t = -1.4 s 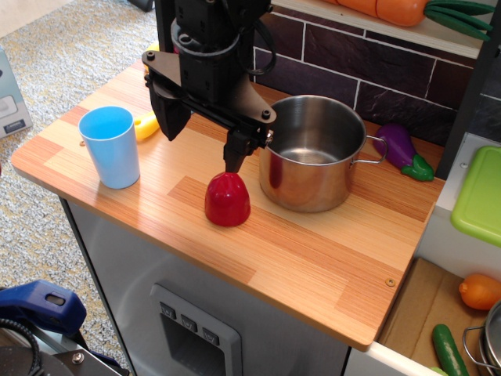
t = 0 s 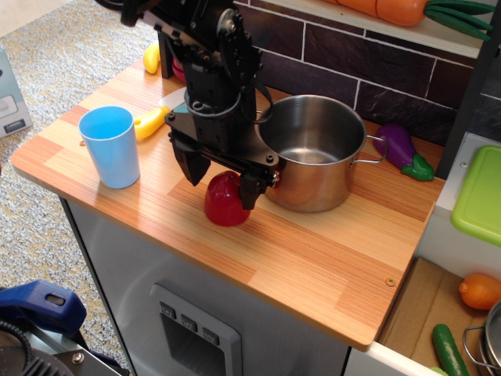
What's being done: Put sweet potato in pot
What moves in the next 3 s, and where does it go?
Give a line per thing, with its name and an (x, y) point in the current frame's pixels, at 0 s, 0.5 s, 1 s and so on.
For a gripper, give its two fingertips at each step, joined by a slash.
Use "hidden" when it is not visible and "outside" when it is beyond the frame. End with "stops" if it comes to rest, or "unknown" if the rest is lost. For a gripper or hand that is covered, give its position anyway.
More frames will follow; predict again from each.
red toy sweet potato: (227, 200) (225, 201) (232, 162) (262, 80) (304, 85) (314, 122) (325, 159)
black robot gripper: (194, 186)/(248, 209) (197, 199)/(246, 219) (204, 166)/(254, 188) (230, 80)/(283, 109) (272, 72)/(323, 102) (275, 77)/(329, 109) (279, 81)/(335, 116)

